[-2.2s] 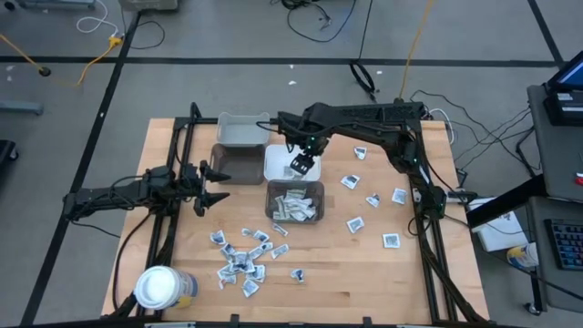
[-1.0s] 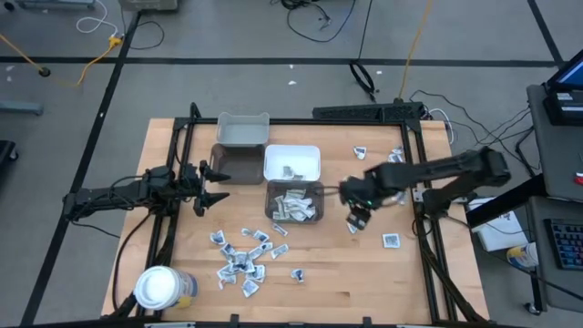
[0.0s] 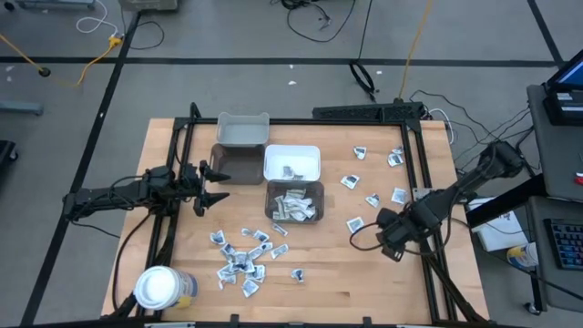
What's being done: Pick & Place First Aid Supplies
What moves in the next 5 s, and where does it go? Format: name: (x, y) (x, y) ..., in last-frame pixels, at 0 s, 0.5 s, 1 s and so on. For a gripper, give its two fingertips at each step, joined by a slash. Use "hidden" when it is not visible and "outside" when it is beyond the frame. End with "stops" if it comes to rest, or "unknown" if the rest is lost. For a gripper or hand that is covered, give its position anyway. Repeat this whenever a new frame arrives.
robot's right gripper: (391, 242)/(397, 230) (388, 251)/(392, 239) (387, 247)/(390, 239) (391, 241)/(391, 241) (388, 232)/(388, 232) (373, 220)/(373, 220) (341, 187)/(341, 187) (309, 160)/(309, 160) (303, 164)/(303, 164) (299, 169)/(299, 168) (298, 171)/(302, 162)

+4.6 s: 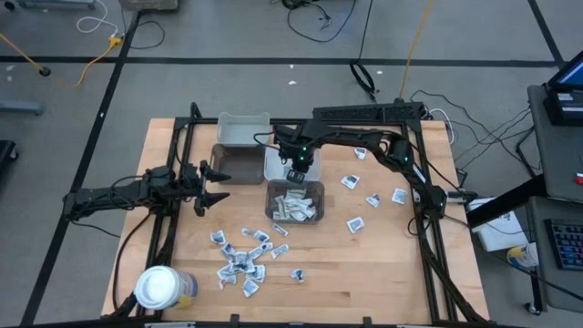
robot's right gripper: (298, 169)/(299, 168) (298, 170)/(302, 161) (312, 166)/(316, 155) (324, 181)/(327, 169) (353, 209)/(354, 196) (358, 224)/(357, 211) (359, 228)/(356, 216) (354, 225)/(353, 221) (355, 222)/(355, 222) (362, 207)/(362, 207) (338, 189)/(338, 189)

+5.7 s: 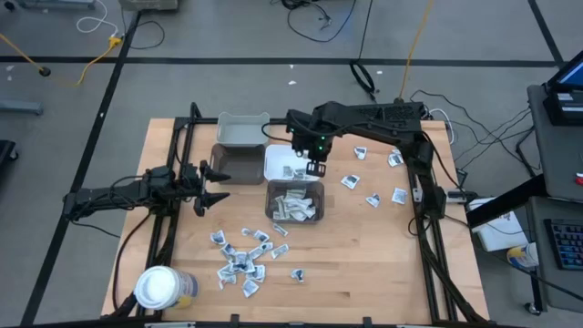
white first aid packet: (304, 154) (299, 163) (298, 168) stops
robot's right gripper: (315, 156)/(315, 156) (303, 163)/(303, 163) (300, 167)/(300, 167) (301, 169)/(301, 159) (309, 163)/(311, 152) (349, 178)/(352, 167) (379, 188)/(383, 178) (372, 196)/(377, 186) (369, 198)/(373, 191) (373, 189)/(373, 189) (379, 183)/(379, 182)

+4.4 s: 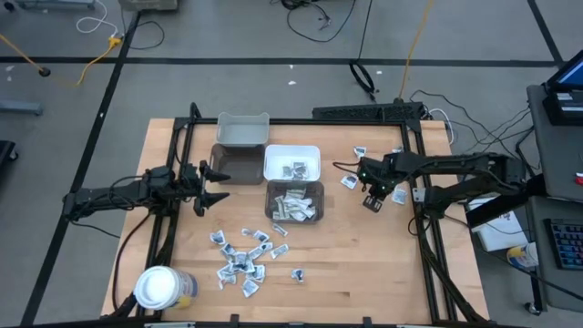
robot's right gripper: (372, 191)/(372, 190) (380, 184)/(380, 183) (360, 176)/(361, 175) (325, 163)/(325, 162) (307, 162)/(307, 161) (298, 165)/(298, 164) (295, 166)/(296, 163) (296, 168)/(300, 156) (313, 165)/(315, 153) (343, 171)/(345, 160) (351, 165)/(357, 155)

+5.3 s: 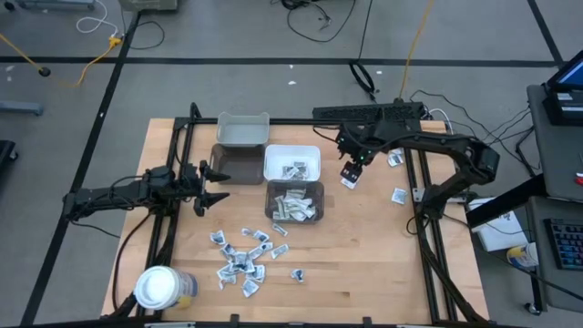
white first aid packet: (350, 181) hidden hidden hidden hidden hidden hidden hidden hidden hidden (302, 167)
robot's right gripper: (349, 166)/(355, 156) (346, 177)/(352, 168) (345, 178)/(349, 173) (351, 176)/(351, 176) (360, 165)/(360, 165) (352, 161)/(352, 161) (323, 155)/(323, 154) (309, 155)/(309, 155) (304, 163)/(304, 163) (304, 166)/(305, 158) (303, 161)/(305, 148)

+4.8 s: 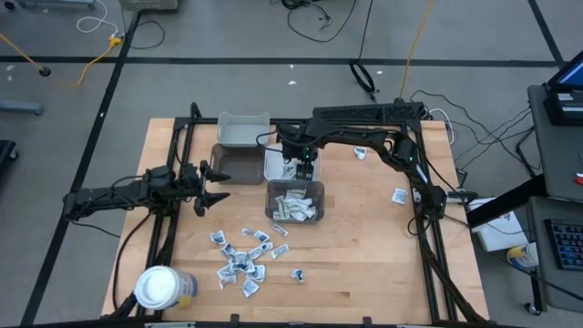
robot's right gripper: (303, 167)/(305, 155) (306, 155)/(308, 143) (336, 165)/(339, 152) (384, 183)/(387, 170) (399, 192)/(401, 179) (400, 194)/(402, 181) (387, 191)/(389, 179) (391, 192)/(395, 181) (391, 193)/(396, 183) (394, 189)/(394, 189) (391, 173)/(391, 173)

